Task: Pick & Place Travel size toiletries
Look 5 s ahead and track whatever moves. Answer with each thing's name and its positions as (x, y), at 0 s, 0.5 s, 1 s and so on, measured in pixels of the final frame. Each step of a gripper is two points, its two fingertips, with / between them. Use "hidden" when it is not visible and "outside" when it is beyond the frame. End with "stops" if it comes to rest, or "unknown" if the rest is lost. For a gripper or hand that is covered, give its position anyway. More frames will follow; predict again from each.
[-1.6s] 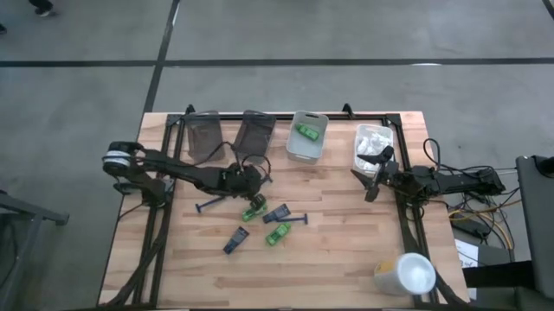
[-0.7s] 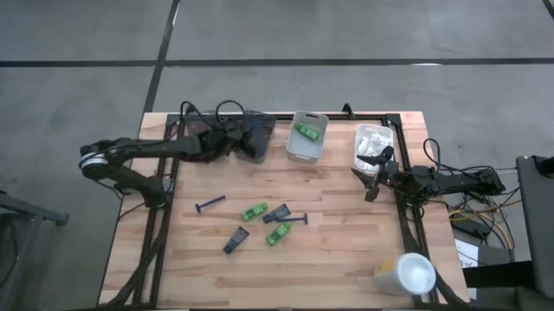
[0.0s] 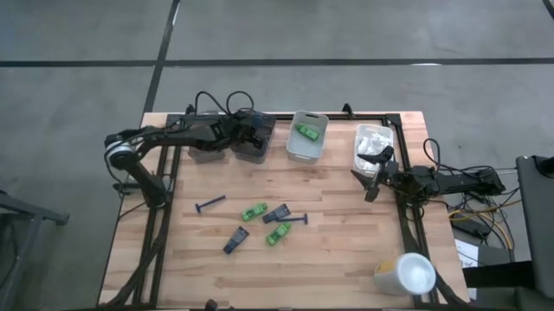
robot's left gripper: (255, 126)/(256, 126) (256, 135)/(258, 135) (251, 132)/(257, 134) (242, 122)/(250, 126) (227, 152)/(234, 156) (225, 179)/(231, 185) (211, 197)/(217, 202) (207, 202)/(214, 207) (207, 197)/(212, 205) (213, 200)/(217, 208) (215, 205)/(216, 207)

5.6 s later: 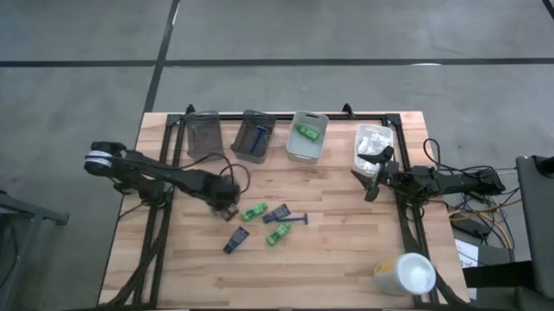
blue disposable razor: (226, 201) (257, 179) (268, 154) (262, 137) (261, 129) (262, 136) (262, 141) (261, 143) hidden (261, 143) (261, 143)
robot's left gripper: (226, 202)/(228, 204) (260, 177)/(261, 178) (273, 151)/(274, 152) (262, 128)/(264, 129) (257, 120)/(260, 120) (263, 132)/(265, 133) (260, 133)/(263, 133) (258, 127)/(265, 128) (263, 136)/(269, 141) (264, 173)/(268, 182) (262, 197)/(265, 209)

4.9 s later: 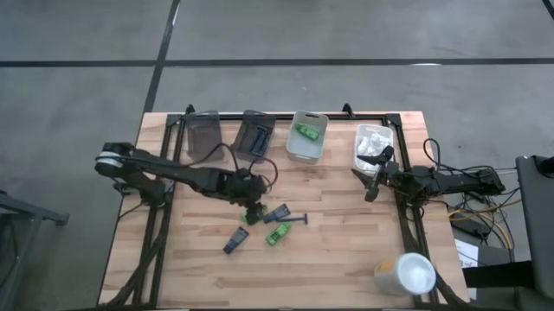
green toiletry bottle: (255, 212) (255, 212) (255, 212) (260, 206) (267, 198) (274, 191) (288, 168) (295, 151) (302, 138) (309, 133) (311, 135)
robot's left gripper: (262, 193)/(266, 205) (255, 205)/(258, 217) (254, 209)/(258, 220) (254, 211)/(256, 217) (255, 209)/(258, 216) (267, 191)/(270, 198) (285, 166)/(289, 172) (291, 147)/(295, 153) (298, 133)/(303, 139) (307, 125)/(311, 131) (310, 131)/(313, 137)

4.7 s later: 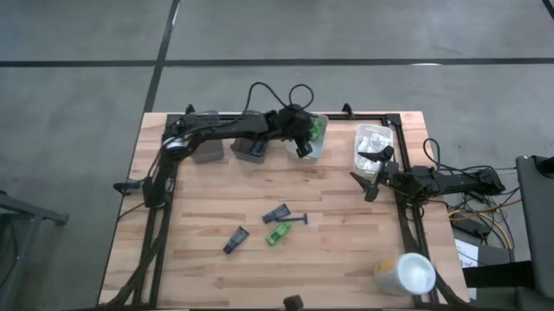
green toiletry bottle: (312, 132) (311, 137) (310, 141) (308, 143) stops
robot's left gripper: (308, 126)/(311, 132) (309, 132)/(311, 139) (306, 128)/(311, 139) (307, 121)/(312, 132) (296, 125)/(301, 138) (275, 145)/(282, 158) (273, 187)/(279, 200) (280, 214)/(283, 228) (279, 222)/(284, 235) (276, 229)/(282, 242) (277, 231)/(280, 240)

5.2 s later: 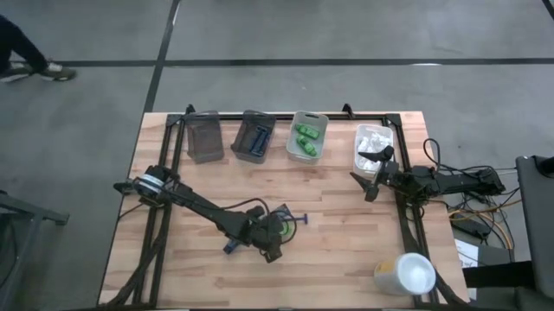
green toiletry bottle: (279, 232) (286, 229) (298, 209) (307, 181) (310, 157) (308, 141) (307, 133) (306, 136) (307, 140) (311, 144) (314, 147)
robot's left gripper: (277, 233)/(281, 241) (283, 229)/(286, 238) (295, 207)/(300, 215) (304, 175)/(310, 182) (305, 152)/(311, 159) (305, 134)/(311, 141) (301, 127)/(307, 133) (301, 136)/(306, 141) (302, 131)/(309, 137) (302, 123)/(309, 131) (302, 120)/(311, 128)

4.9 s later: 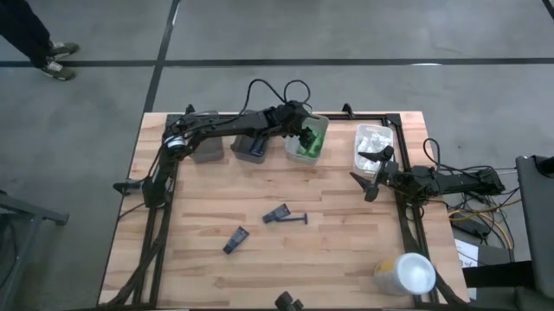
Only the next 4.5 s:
robot's left gripper: (302, 120)/(311, 128) (296, 123)/(304, 132) (292, 128)/(298, 139) (267, 150)/(273, 161) (246, 187)/(251, 197) (240, 217)/(243, 228) (237, 240)/(239, 255) (235, 237)/(239, 253) (229, 235)/(234, 250) (222, 229)/(227, 240)

